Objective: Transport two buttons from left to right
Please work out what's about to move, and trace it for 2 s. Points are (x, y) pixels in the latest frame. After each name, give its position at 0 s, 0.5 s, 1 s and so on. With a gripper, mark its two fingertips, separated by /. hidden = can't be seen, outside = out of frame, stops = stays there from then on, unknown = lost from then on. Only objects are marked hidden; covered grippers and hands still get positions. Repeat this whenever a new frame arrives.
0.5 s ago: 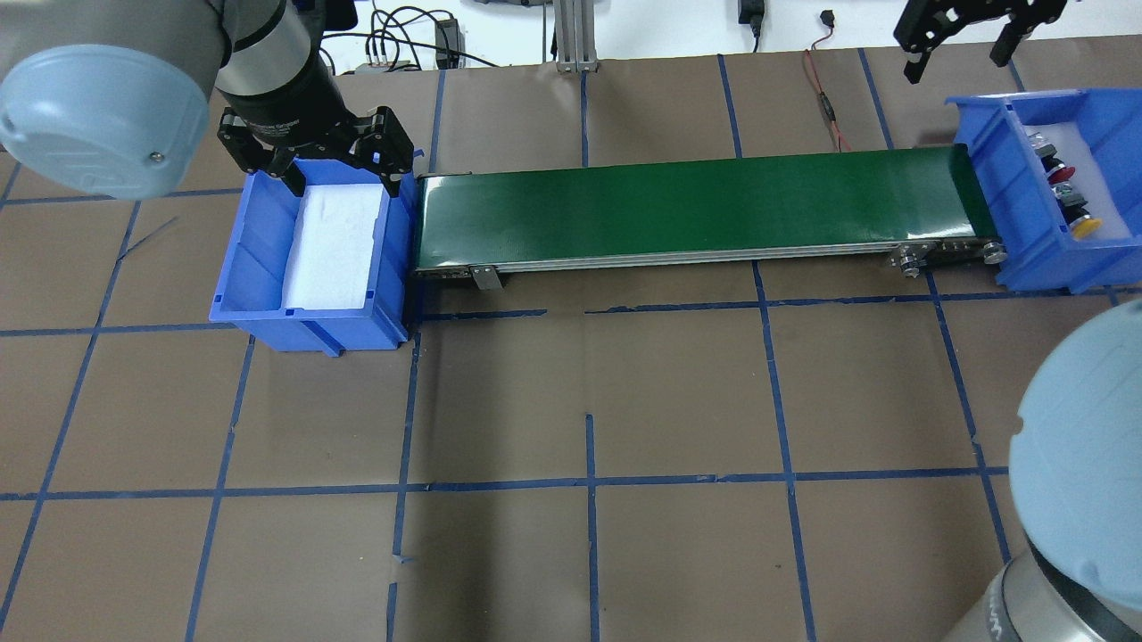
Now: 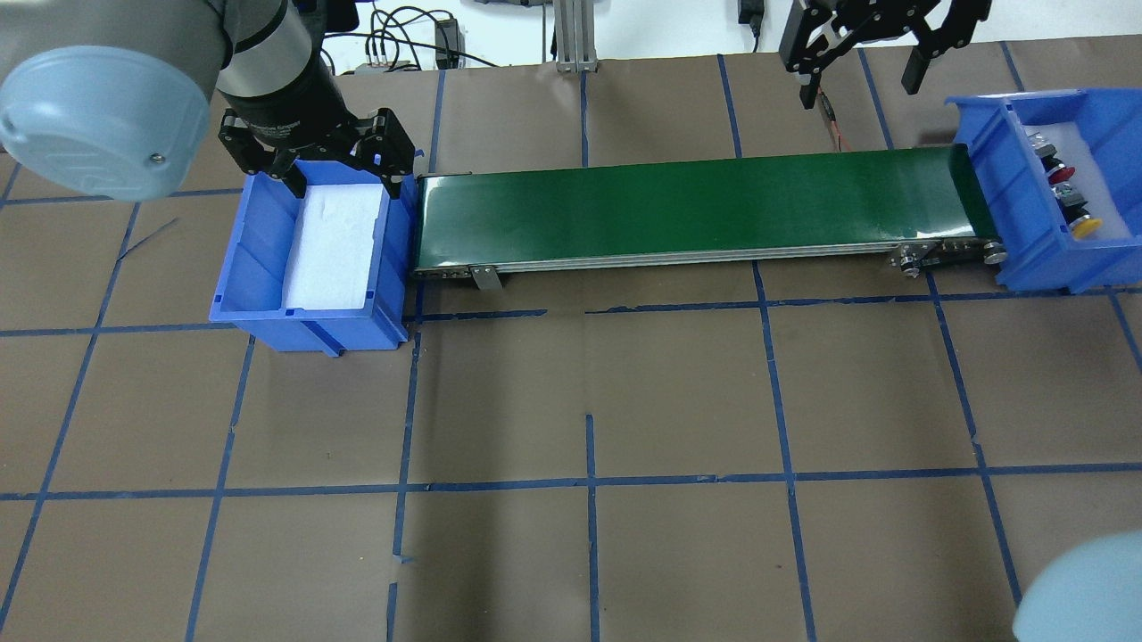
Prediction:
robot's right gripper: (816, 99)/(910, 86) (754, 142)/(852, 134) (742, 162)/(835, 157) (743, 167)/(835, 164) (751, 170)/(841, 168)

